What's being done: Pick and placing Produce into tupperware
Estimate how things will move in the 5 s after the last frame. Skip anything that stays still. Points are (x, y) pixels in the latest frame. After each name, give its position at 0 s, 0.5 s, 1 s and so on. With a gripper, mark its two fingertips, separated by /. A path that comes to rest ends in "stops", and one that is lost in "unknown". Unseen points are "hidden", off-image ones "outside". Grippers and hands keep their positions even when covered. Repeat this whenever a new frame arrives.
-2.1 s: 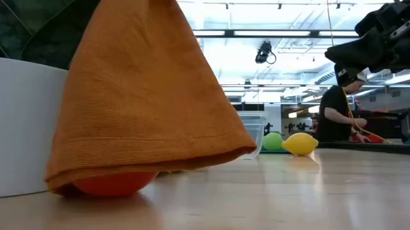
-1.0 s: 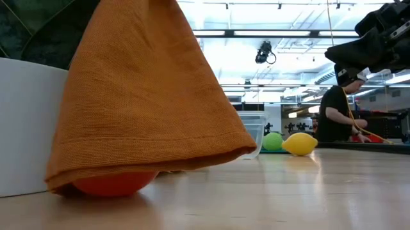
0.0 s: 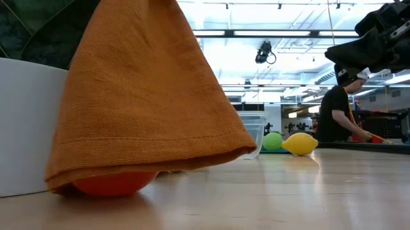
robot's left gripper: (106, 65)/(104, 64) (106, 66)/(104, 64) (105, 65)/(104, 64) (105, 65)/(105, 64) (105, 65)/(105, 64) (106, 66)/(105, 64) (109, 67)/(108, 66) (111, 66)/(111, 65) (113, 60)/(113, 59) (113, 50)/(113, 48) (110, 43)/(110, 41)
robot's right gripper: (327, 53)/(327, 53) (327, 53)/(327, 53) (327, 53)/(327, 53) (327, 53)/(327, 53) (327, 53)/(327, 53) (318, 61)/(318, 61) (312, 67)/(312, 67) (312, 68)/(312, 68) (312, 67)/(312, 67) (313, 58)/(313, 58) (314, 54)/(314, 55)

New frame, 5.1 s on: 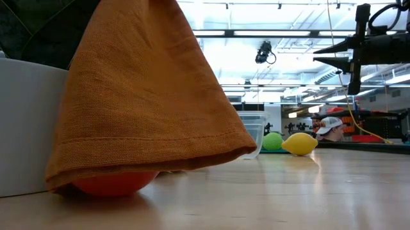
robot's left gripper: (109, 45)/(110, 43) (123, 63)/(123, 61) (126, 61)/(126, 59) (134, 33)/(134, 31) (160, 2)/outside (175, 16)/(176, 15) (181, 24)/(181, 23) (180, 24)/(181, 24) (179, 28)/(179, 27) stops
robot's right gripper: (314, 54)/(314, 56) (309, 42)/(309, 44) (281, 29)/(281, 30) (280, 19)/(280, 19) (271, 42)/(271, 42) (263, 62)/(263, 63) (278, 88)/(278, 91) (285, 96)/(284, 101) (297, 122)/(295, 124) (295, 126)/(291, 129) (299, 140)/(292, 140)

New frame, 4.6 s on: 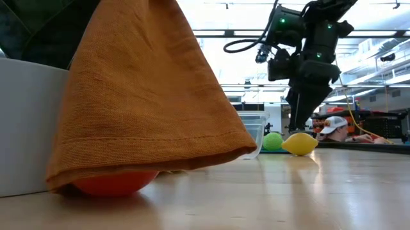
yellow lemon: (300, 144) (300, 144) (300, 144) (300, 144) (301, 142) (311, 125) (301, 97) (268, 79) (242, 93) hidden hidden
robot's left gripper: (178, 30)/(178, 29) (178, 30)/(178, 29) (178, 30)/(178, 29) (178, 30)/(178, 29) (178, 30)/(178, 29) (178, 31)/(178, 30) (178, 31)/(178, 30) (178, 31)/(178, 30) (178, 31)/(178, 30) (177, 30)/(177, 29) (170, 19)/(171, 18)
robot's right gripper: (296, 128)/(291, 130) (299, 143)/(292, 142) (301, 153)/(294, 151) (301, 155)/(296, 153) (300, 153)/(296, 152) (308, 135)/(305, 135) (318, 102)/(313, 107) (268, 84)/(265, 90) (241, 99)/(241, 104) (227, 116)/(228, 120) (223, 132)/(225, 135)

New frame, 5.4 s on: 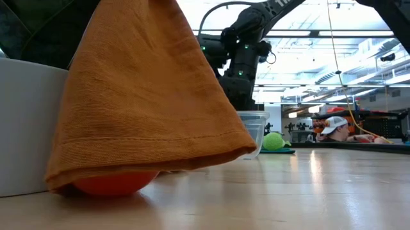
robot's right gripper: (226, 145)/(227, 147) (229, 150)/(230, 150) (230, 150)/(232, 150) (233, 137)/(236, 139) (241, 99)/(245, 104) (280, 83)/(282, 87) (314, 106)/(308, 108) (291, 119)/(288, 119) (272, 118)/(268, 120) (279, 130)/(273, 133) (277, 132)/(269, 134)

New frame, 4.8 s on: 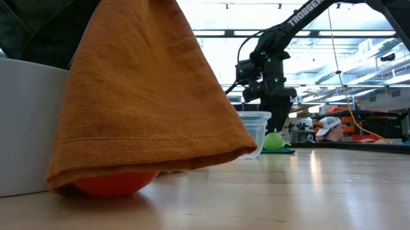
green fruit: (274, 141) (274, 141) (274, 141) (274, 141) (274, 141) (264, 124) (253, 108) (245, 93) (243, 75) (220, 82) hidden
robot's left gripper: (166, 25)/(166, 23) (165, 27)/(166, 25) (164, 30)/(164, 28) (163, 30)/(164, 28) (163, 30)/(164, 28) (163, 30)/(164, 28) (163, 30)/(164, 28) (163, 30)/(164, 28) (163, 31)/(164, 28) (160, 35)/(161, 33) (160, 36)/(161, 33)
robot's right gripper: (278, 131)/(271, 133) (277, 135)/(269, 136) (277, 145)/(270, 146) (275, 145)/(271, 146) (274, 145)/(271, 146) (270, 136)/(267, 137) (255, 114)/(252, 116) (246, 94)/(243, 99) (247, 77)/(240, 84) (219, 86)/(216, 90) (229, 122)/(225, 122)

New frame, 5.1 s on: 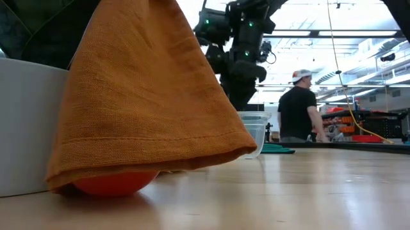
robot's left gripper: (160, 36)/(161, 33) (160, 36)/(161, 33) (160, 36)/(161, 33) (160, 36)/(161, 33) (160, 36)/(160, 34) (159, 60)/(162, 56) (158, 97)/(167, 90) (161, 98)/(174, 90) (152, 114)/(170, 110) (142, 123)/(166, 121) (143, 129)/(169, 128)
robot's right gripper: (228, 125)/(225, 125) (228, 131)/(225, 131) (230, 131)/(226, 131) (236, 127)/(231, 127) (235, 71)/(236, 75) (247, 43)/(253, 48) (249, 44)/(255, 48) (256, 49)/(261, 53) (261, 58)/(265, 60) (266, 71)/(270, 73) (263, 69)/(267, 72)

